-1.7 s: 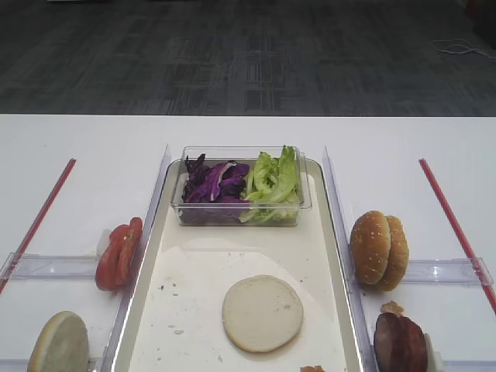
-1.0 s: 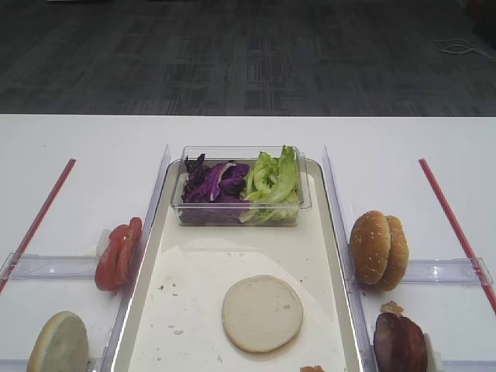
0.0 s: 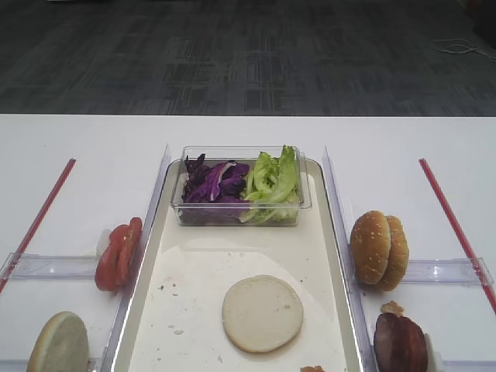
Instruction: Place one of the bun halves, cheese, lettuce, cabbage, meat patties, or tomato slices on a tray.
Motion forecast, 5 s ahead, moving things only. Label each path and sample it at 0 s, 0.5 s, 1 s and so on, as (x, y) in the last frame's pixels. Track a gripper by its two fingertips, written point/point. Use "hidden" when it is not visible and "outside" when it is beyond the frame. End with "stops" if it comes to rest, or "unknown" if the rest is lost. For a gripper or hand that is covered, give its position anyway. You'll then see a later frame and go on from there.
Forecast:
robot's left gripper: outside outside outside/(28, 160) (6, 164)/(36, 164) (74, 183)/(103, 184) (98, 206)/(126, 207) (111, 231)/(138, 232) (126, 244)/(151, 243) (128, 251)/(152, 251) (128, 251)/(133, 251) (129, 252)/(130, 252)

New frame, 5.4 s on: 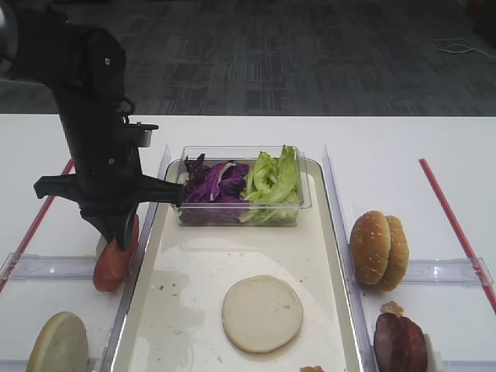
red tomato slice: (122, 246) (122, 228) (116, 199) (113, 203) (112, 219) (160, 267) (229, 273) (260, 286) (273, 300) (274, 304) (274, 306)
robot's left gripper: (122, 246)/(123, 246) (123, 232)/(124, 232) (115, 198)/(116, 198) (120, 168)/(120, 168) (115, 219)/(116, 219) (166, 270)/(167, 270) (233, 275)/(234, 275) (265, 287)/(266, 287) (279, 301)/(279, 301) stops

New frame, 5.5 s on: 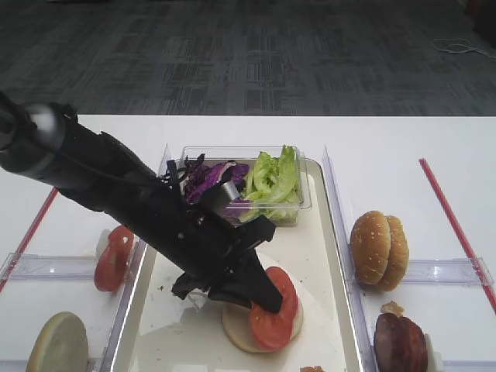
red tomato slice: (274, 308) (270, 310) (265, 314) (263, 315) (261, 316) (259, 314) stops
robot's left gripper: (279, 310)/(279, 309) (273, 314)/(274, 313) (266, 318)/(278, 312) (265, 319)/(278, 312) (261, 323)/(274, 317) (262, 312)/(283, 301) (245, 297)/(269, 289) (209, 262)/(235, 259) (167, 226)/(195, 226) (154, 213)/(181, 214) (104, 183)/(132, 182)

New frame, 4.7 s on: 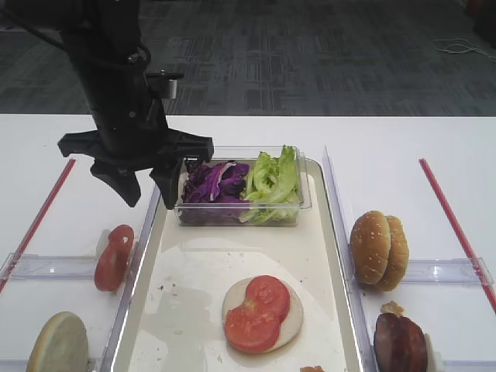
robot's left gripper: (140, 201)/(168, 202) (86, 178)/(114, 177) (54, 167)/(82, 168) (26, 141)/(57, 142) outside outside outside outside stops

